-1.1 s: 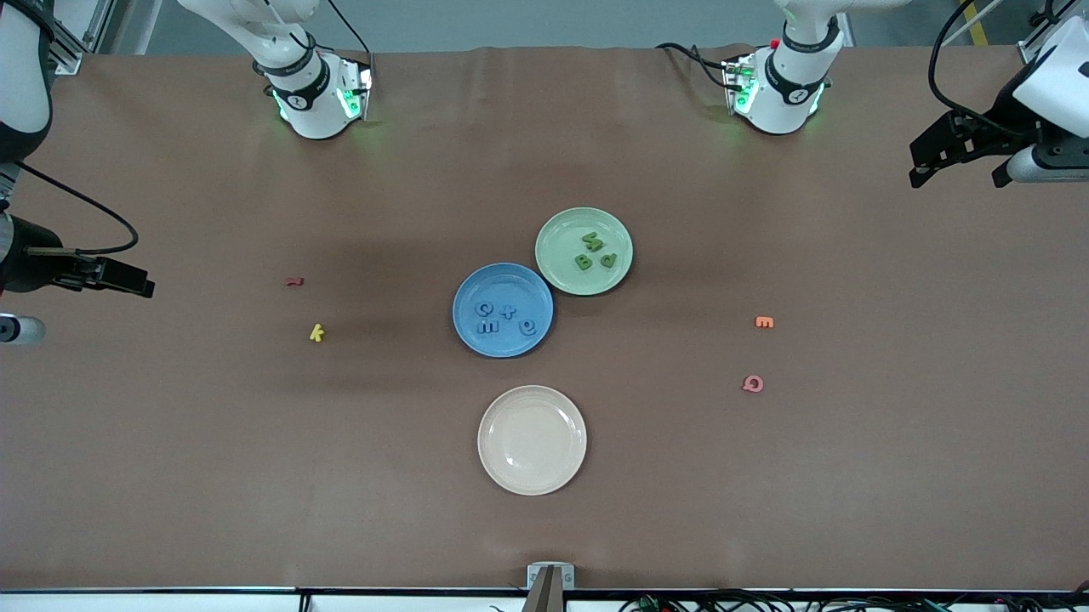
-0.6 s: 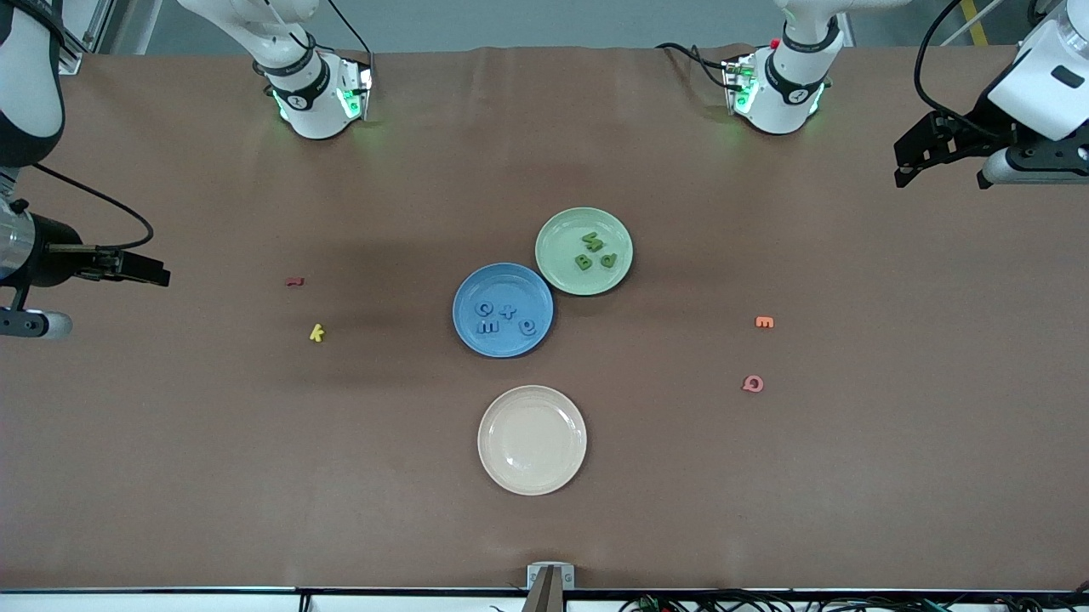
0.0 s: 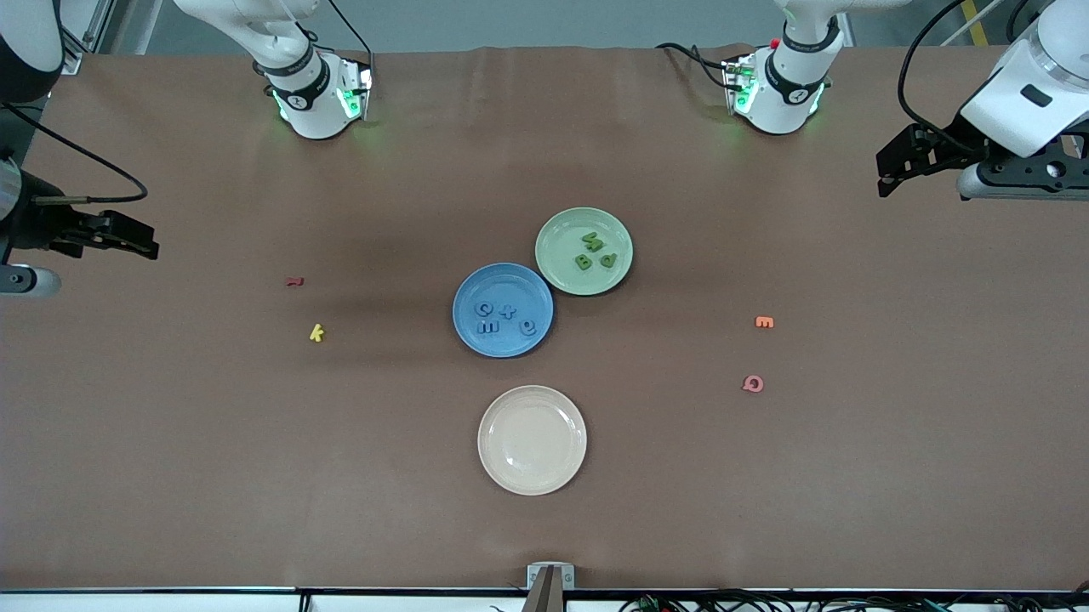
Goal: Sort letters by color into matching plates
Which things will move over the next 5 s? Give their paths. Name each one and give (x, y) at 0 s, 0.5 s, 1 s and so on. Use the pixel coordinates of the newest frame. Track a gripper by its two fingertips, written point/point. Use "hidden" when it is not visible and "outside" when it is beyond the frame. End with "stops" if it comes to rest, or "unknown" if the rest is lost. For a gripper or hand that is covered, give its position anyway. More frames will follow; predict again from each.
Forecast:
robot's right gripper: (87, 252)/(156, 253) (29, 225)/(103, 222) (11, 192)/(88, 185) (11, 192)/(85, 187) (14, 191)/(89, 187) (18, 186)/(92, 182) (23, 188)/(95, 183) (32, 187)/(102, 182) stops

